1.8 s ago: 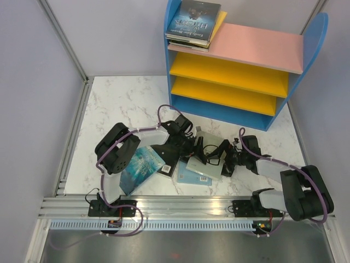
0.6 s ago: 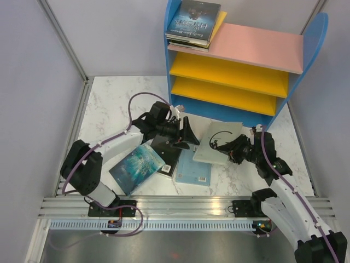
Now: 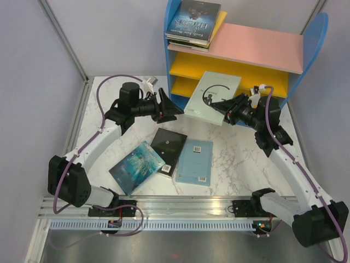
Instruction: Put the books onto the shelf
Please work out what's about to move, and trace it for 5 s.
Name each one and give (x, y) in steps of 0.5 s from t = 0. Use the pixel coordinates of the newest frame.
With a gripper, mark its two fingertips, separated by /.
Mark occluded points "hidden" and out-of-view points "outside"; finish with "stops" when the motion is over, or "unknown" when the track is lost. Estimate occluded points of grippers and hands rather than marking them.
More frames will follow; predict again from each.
pale grey book with G: (213, 98) (201, 77) (199, 73) (196, 69) (195, 67) (196, 67) (194, 63) (192, 64) (191, 66) stops
robot's left gripper: (177, 118)/(184, 112) (176, 113)/(182, 106) (178, 88)/(183, 79) (179, 79)/(182, 73) (178, 68)/(179, 65) (177, 68)/(178, 65) (177, 68)/(179, 62) (170, 77)/(177, 61) (139, 122)/(151, 110) (126, 152)/(139, 140) (129, 157)/(142, 146)
robot's right gripper: (212, 104)/(212, 107) (202, 82)/(203, 84) (198, 77)/(198, 80) (193, 73)/(194, 76) (192, 63)/(192, 76) (198, 93)/(201, 105) (201, 106)/(205, 119) (202, 118)/(208, 129) (183, 146)/(193, 154) (156, 176)/(169, 182) (142, 178)/(152, 186)

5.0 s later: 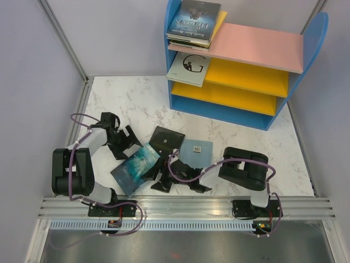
pale grey book with G: (190, 66) (190, 66) (190, 66) (190, 66) (190, 66) (190, 66) (190, 66) (190, 66) (190, 66) (193, 64) (197, 62)
teal ocean-cover book: (138, 169) (145, 177) (166, 164) (179, 146) (191, 127) (197, 120) (197, 116) (204, 108) (200, 109) (206, 105) (210, 99)
black book: (164, 150) (156, 147) stops
robot's left gripper: (129, 158)/(142, 147) (133, 167)/(145, 155) (130, 141)/(142, 130) (155, 140)/(169, 134) (167, 139)/(180, 132) (170, 132)/(180, 124) (176, 124)/(182, 117) (185, 107)/(187, 104) (184, 105)/(186, 102) (190, 94)/(192, 91) (194, 93)/(196, 90)
robot's right gripper: (142, 177)/(152, 186) (147, 172)/(152, 178) (170, 160)/(173, 161) (200, 144)/(203, 146) (201, 122)/(203, 125) (201, 116)/(201, 120) (201, 115)/(200, 119) (205, 110)/(205, 119) (205, 104)/(205, 112) (208, 103)/(209, 111) (211, 104)/(211, 111)

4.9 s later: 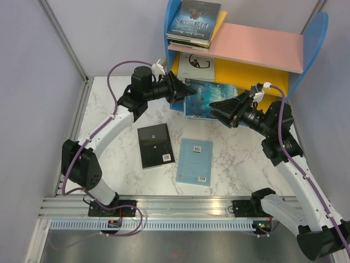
teal ocean-cover book: (211, 100) (201, 88) (191, 78) (190, 74) (192, 70) (191, 66) (192, 61) (193, 59) (195, 58) stops
blue, pink and yellow shelf: (237, 71) (237, 71) (237, 71) (238, 70) (239, 66) stops
robot's left gripper: (194, 94)/(196, 91) (183, 84)/(185, 80) (169, 78)/(169, 74) (170, 76)/(170, 72) (176, 76)/(176, 71) (184, 89)/(186, 81) (188, 79)/(189, 74) (190, 72)/(192, 67) (190, 74)/(193, 63) (170, 97)/(178, 81) (142, 153)/(152, 139)
robot's right gripper: (211, 104)/(211, 111) (212, 105)/(212, 112) (210, 102)/(211, 108) (204, 86)/(205, 89) (200, 80)/(201, 84) (207, 69)/(206, 72) (207, 66)/(207, 70) (207, 72)/(206, 76) (205, 84)/(205, 88) (204, 108)/(207, 113) (171, 144)/(183, 150)

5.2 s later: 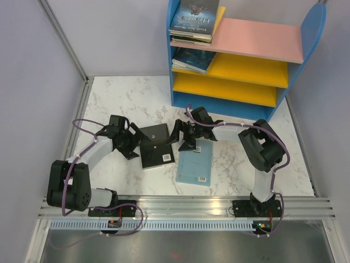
black book: (156, 146) (159, 143) (169, 142) (189, 125) (200, 102) (200, 93) (199, 92) (199, 92) (199, 91) (200, 89) (200, 87)
robot's left gripper: (139, 154)/(150, 140) (143, 154)/(153, 141) (151, 151)/(159, 138) (149, 134)/(158, 121) (167, 124)/(177, 111) (176, 115)/(183, 102) (177, 109)/(183, 97) (181, 103)/(186, 91) (184, 106)/(188, 97) (188, 93)/(189, 92) (188, 92)/(188, 89)
robot's right gripper: (167, 144)/(179, 150) (160, 141)/(172, 145) (165, 148)/(167, 149) (197, 127)/(198, 129) (199, 102)/(199, 105) (199, 95)/(199, 98) (197, 98)/(197, 100) (196, 96)/(196, 98) (196, 95)/(196, 97) (197, 87)/(196, 95) (199, 105)/(199, 119)

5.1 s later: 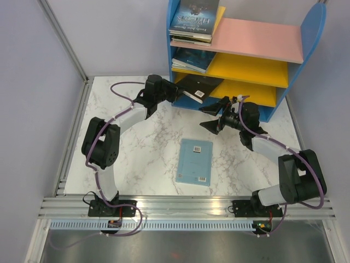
light blue book: (195, 162) (195, 162) (195, 162) (195, 162) (195, 163) (196, 165) (200, 146) (202, 127) (201, 119) (202, 106) (202, 94)
robot's left gripper: (186, 90)/(187, 88) (185, 89)/(185, 86) (188, 92)/(190, 79) (165, 119)/(172, 105) (166, 152)/(179, 143) (181, 164)/(193, 156) (173, 157)/(185, 148) (179, 145)/(187, 134) (184, 121)/(185, 121) (183, 112)/(183, 111) (187, 97)/(187, 96)
robot's right gripper: (200, 110)/(201, 123) (198, 126)/(202, 139) (198, 130)/(203, 142) (204, 137)/(212, 147) (208, 153)/(219, 164) (195, 160)/(201, 166) (205, 148)/(206, 149) (205, 126)/(205, 127) (206, 117)/(205, 119) (205, 102)/(205, 110) (200, 90)/(200, 97)

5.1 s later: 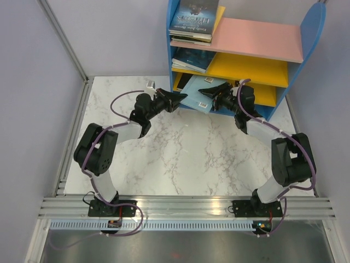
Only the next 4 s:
light blue book: (202, 92) (203, 89) (199, 86) (195, 84) (192, 83) stops
robot's left gripper: (187, 96)/(187, 95) (187, 90)/(187, 89) (178, 85)/(178, 84) (181, 83)/(181, 81) (177, 91)/(177, 76) (149, 117)/(156, 102) (134, 121)/(147, 111) (109, 116)/(127, 109) (114, 140)/(130, 138)
robot's right gripper: (199, 90)/(199, 97) (199, 92)/(199, 98) (197, 101)/(197, 107) (196, 104)/(196, 109) (196, 108)/(196, 114) (199, 113)/(199, 119) (207, 120)/(210, 123) (225, 124)/(238, 126) (226, 134)/(243, 135)

